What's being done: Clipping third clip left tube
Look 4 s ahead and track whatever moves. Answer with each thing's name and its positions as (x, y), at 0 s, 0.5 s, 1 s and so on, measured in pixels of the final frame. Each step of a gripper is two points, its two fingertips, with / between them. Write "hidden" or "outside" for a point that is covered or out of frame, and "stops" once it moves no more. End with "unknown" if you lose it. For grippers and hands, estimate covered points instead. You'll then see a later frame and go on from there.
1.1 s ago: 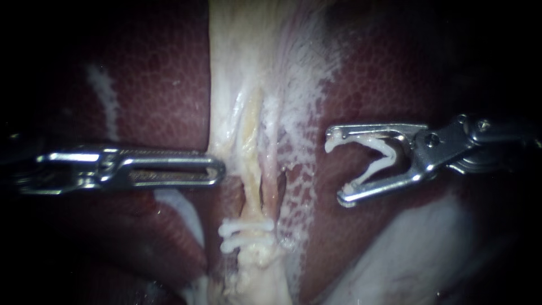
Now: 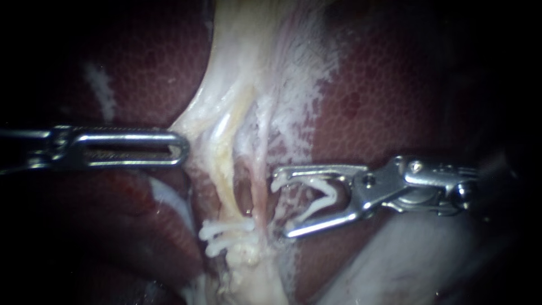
white surgical clip: (306, 198) (279, 201) (253, 203) (233, 207) (219, 213) (220, 200) (226, 186) (229, 179) (231, 175)
right gripper: (274, 173)/(280, 233) (249, 175)/(254, 235) (223, 178)/(227, 238) (204, 184)/(208, 245) (187, 193)/(196, 250) (186, 182)/(199, 237) (192, 173)/(202, 215) (194, 173)/(200, 194) (196, 173)/(199, 182)

